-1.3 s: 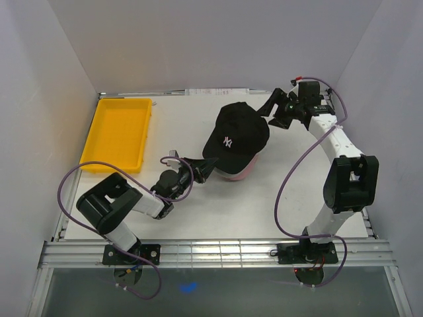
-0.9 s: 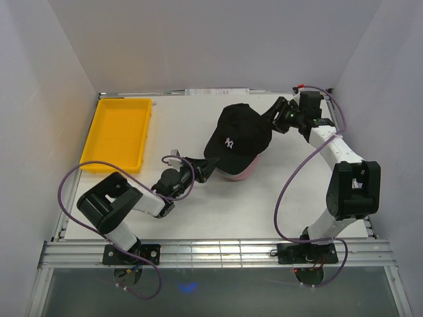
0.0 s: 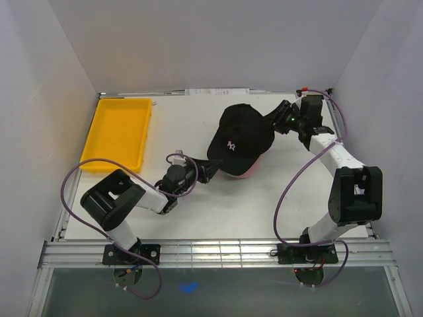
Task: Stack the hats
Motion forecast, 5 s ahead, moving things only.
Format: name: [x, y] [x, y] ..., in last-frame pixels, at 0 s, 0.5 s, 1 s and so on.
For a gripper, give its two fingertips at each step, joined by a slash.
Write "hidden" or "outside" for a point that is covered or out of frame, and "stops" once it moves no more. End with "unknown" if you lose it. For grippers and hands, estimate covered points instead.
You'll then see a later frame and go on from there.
robot's left gripper: [222, 163]/[222, 163] [224, 165]/[224, 165] [222, 173]/[222, 168] [216, 187]/[218, 180] [208, 189]/[211, 181] [200, 182]/[205, 174] [200, 163]/[206, 156] [200, 159]/[207, 152] [201, 156]/[207, 150] [203, 158]/[210, 152] [208, 164]/[214, 158]
robot's right gripper: [260, 122]/[264, 125] [260, 122]/[264, 124] [260, 122]/[263, 124] [260, 123]/[263, 125] [260, 124]/[268, 130] [263, 126]/[272, 133] [270, 129]/[279, 136] [273, 122]/[280, 127] [272, 124]/[276, 128] [273, 127]/[274, 128] [272, 130]/[272, 130]

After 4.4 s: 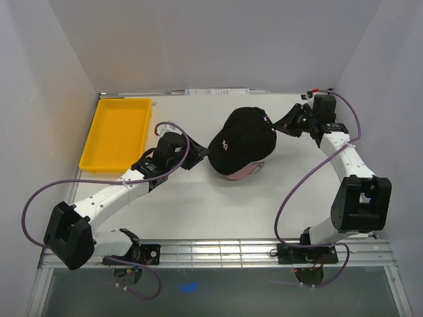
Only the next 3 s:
robot's left gripper: [202, 157]/[209, 151] [208, 163]/[213, 157] [210, 164]/[215, 159] [209, 164]/[215, 158] [206, 155]/[212, 149] [200, 150]/[208, 146] [188, 161]/[197, 161]
robot's right gripper: [273, 126]/[274, 126] [272, 129]/[272, 129] [270, 131]/[270, 131] [269, 130]/[274, 134] [273, 123]/[281, 130] [284, 113]/[296, 123] [284, 132]/[300, 139]

